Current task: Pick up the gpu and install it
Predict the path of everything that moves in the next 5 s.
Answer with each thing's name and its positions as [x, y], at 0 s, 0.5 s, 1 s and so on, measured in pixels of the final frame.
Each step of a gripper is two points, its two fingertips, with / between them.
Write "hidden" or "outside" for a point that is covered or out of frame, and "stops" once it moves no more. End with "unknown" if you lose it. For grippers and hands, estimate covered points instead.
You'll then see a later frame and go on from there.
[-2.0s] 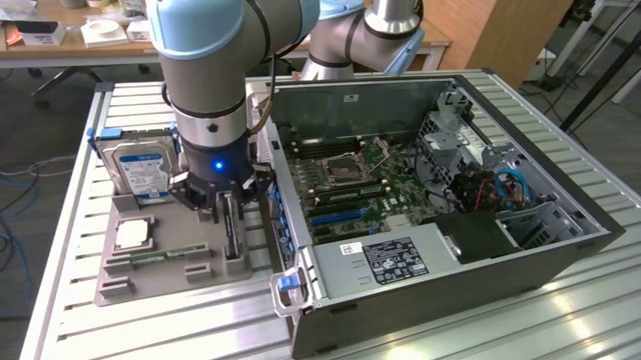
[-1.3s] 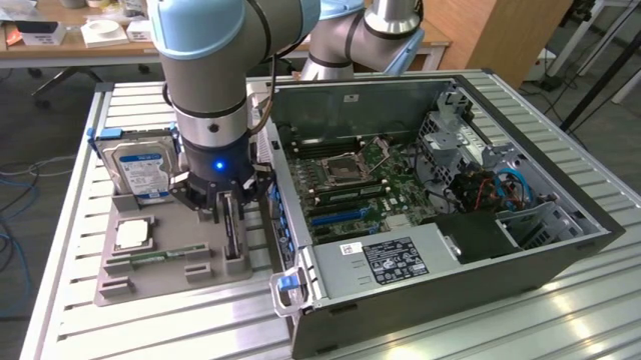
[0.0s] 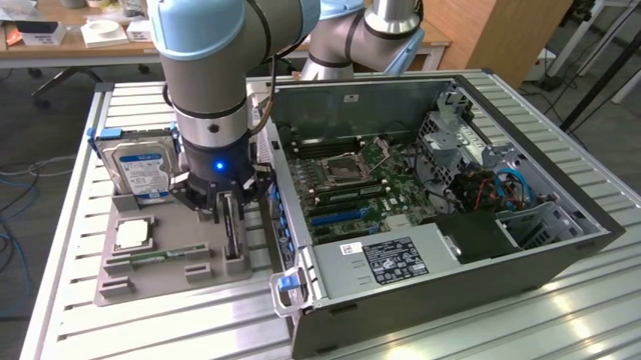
graphics card: [230, 224] [230, 224] [230, 224] [230, 224] [230, 224] [230, 224] [230, 224] [230, 222] [230, 220] [229, 216] [228, 210]
gripper: [241, 216]/[219, 219] [238, 216]/[222, 219] [238, 216]/[222, 219] [237, 216]/[224, 218] [235, 217]/[225, 218] [235, 217]/[225, 218] [235, 217]/[225, 218] [235, 216]/[225, 217] [235, 213]/[224, 214] [235, 209]/[223, 211] [234, 205]/[223, 206]

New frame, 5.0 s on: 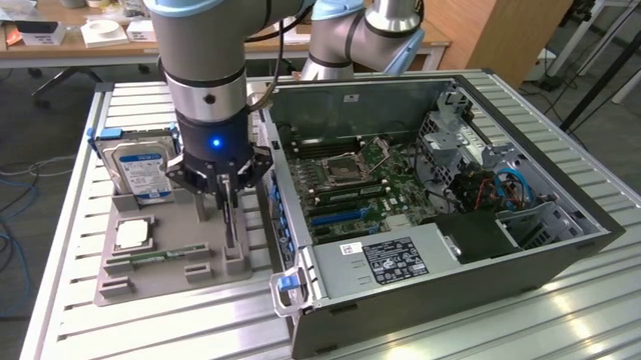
graphics card: [228, 210] [227, 205] [226, 198] [224, 190] [223, 180] [222, 170] [221, 160] [220, 150] [218, 139] [217, 126] [215, 115]
gripper: [234, 205]/[223, 206] [233, 200]/[222, 201] [232, 193]/[221, 195] [231, 185]/[219, 186] [230, 176]/[218, 177] [229, 167]/[216, 169] [228, 159]/[215, 160] [227, 148]/[213, 150] [225, 137]/[211, 138] [224, 124]/[209, 126] [222, 114]/[207, 115]

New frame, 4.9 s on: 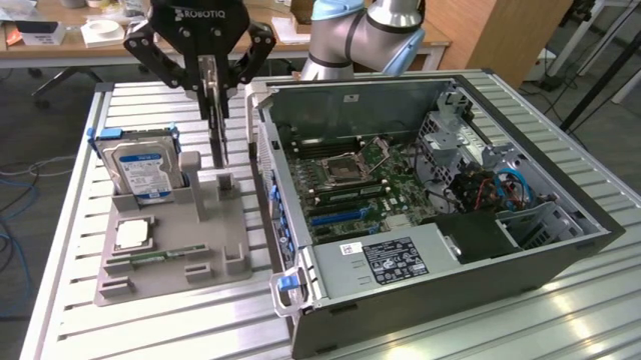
graphics card: [215, 116] [214, 113] [214, 113] [215, 113] [217, 112] [222, 112] [230, 111] [243, 110] [257, 109] [271, 108] [287, 107]
gripper: [223, 116]/[208, 117] [222, 112]/[207, 113] [222, 112]/[207, 113] [222, 112]/[207, 113] [223, 112]/[208, 113] [226, 111]/[211, 112] [235, 110]/[220, 112] [246, 110]/[232, 111] [259, 109]/[244, 110] [273, 107]/[259, 109] [287, 106]/[274, 107]

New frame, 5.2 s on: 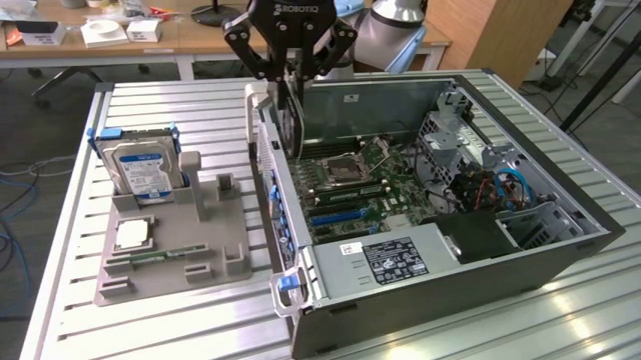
graphics card: [293, 107] [310, 106] [326, 106] [342, 105] [361, 103] [375, 102] [388, 101] [395, 101] [400, 100] [403, 99] [406, 99]
gripper: [293, 106]/[280, 107] [308, 105]/[295, 106] [324, 103]/[311, 104] [340, 102]/[327, 103] [358, 101]/[346, 102] [373, 100]/[362, 101] [388, 98]/[377, 99] [399, 98]/[388, 98] [401, 97]/[390, 98] [407, 97]/[396, 98] [409, 97]/[399, 98]

